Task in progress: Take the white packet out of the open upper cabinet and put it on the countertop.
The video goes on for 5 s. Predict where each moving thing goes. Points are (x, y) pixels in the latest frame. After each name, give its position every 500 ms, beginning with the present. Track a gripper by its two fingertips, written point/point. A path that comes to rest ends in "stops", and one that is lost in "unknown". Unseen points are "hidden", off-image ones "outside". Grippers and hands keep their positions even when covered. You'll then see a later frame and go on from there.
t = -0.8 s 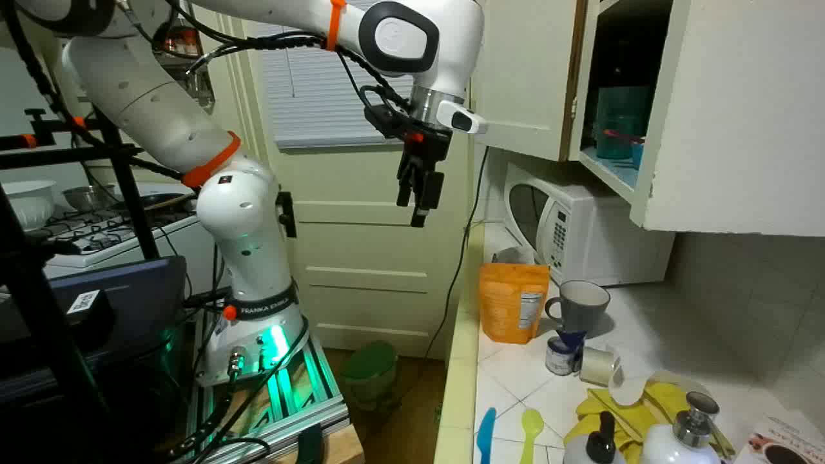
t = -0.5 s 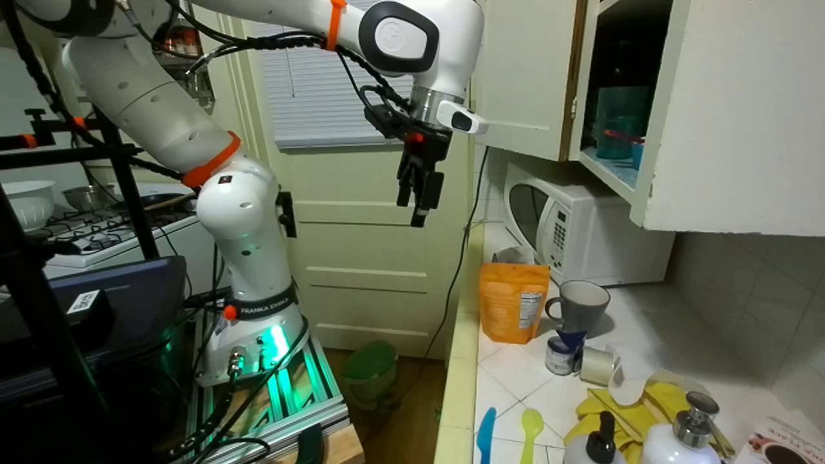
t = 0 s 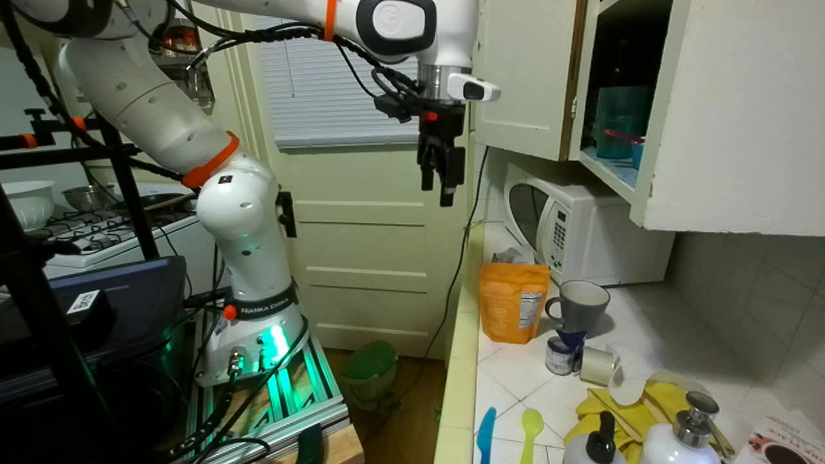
gripper: (444, 209)/(426, 194) (502, 78)/(474, 87) outside outside outside outside outside outside outside outside outside

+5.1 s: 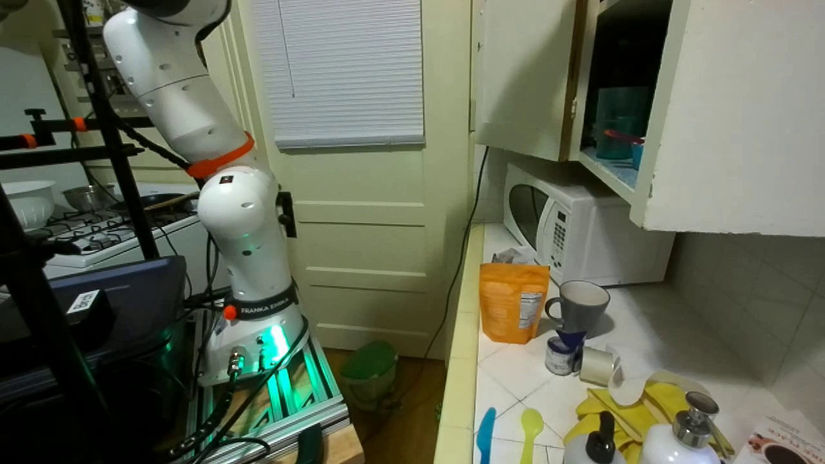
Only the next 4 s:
white packet: hidden hidden hidden (553, 117) (539, 187) (524, 258) (515, 310) (535, 302) (550, 296)
orange pouch: (513, 303) (513, 303) (513, 303) (513, 305) (513, 330) (513, 356) (516, 379) stops
gripper: outside (519, 2)/(513, 5) (504, 89)/(501, 89) (509, 108)/(506, 107) (486, 206)/(485, 204) (487, 264)/(487, 261) (478, 289)/(481, 287) (502, 277)/(504, 275) (512, 281)/(512, 279)

